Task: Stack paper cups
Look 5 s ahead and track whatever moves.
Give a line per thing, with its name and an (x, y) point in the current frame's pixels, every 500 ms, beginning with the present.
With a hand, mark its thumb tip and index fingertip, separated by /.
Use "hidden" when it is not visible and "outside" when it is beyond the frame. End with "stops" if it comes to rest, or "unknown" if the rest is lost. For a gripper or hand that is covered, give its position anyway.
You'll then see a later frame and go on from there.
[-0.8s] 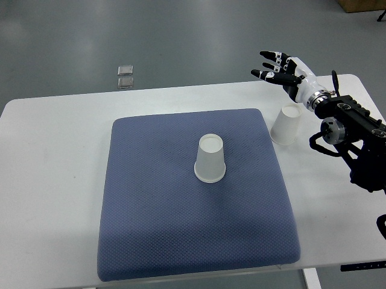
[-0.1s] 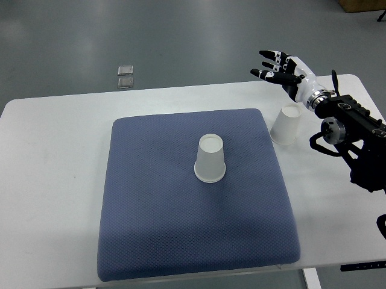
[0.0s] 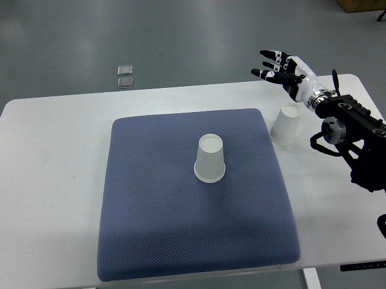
white paper cup: (286, 125) (286, 125) (286, 125) (286, 125) (286, 125) (287, 124) (289, 123) (287, 114) (280, 92) (254, 83) (218, 103)
white and black robot hand: (252, 71)/(261, 52) (253, 71)/(262, 51) (254, 76)/(261, 55) (256, 102)/(253, 76) (274, 116)/(265, 92) (289, 124)/(276, 102) (296, 126)/(282, 105) (295, 117)/(281, 97) (288, 94)/(275, 73) (265, 83)/(248, 62) (231, 101)/(207, 80)

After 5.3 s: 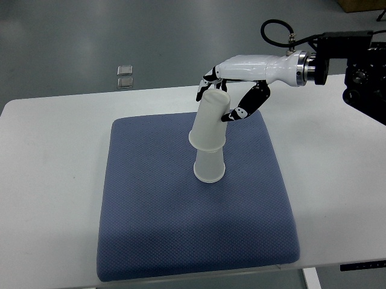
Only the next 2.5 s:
white paper cup: (209, 121) (207, 128) (209, 129) (210, 140) (208, 155) (208, 158)
white and black robot hand: (222, 119)/(197, 100) (218, 126)/(194, 109) (220, 128)/(195, 112) (223, 136)/(197, 120) (226, 144)/(196, 126) (228, 118)/(206, 93)

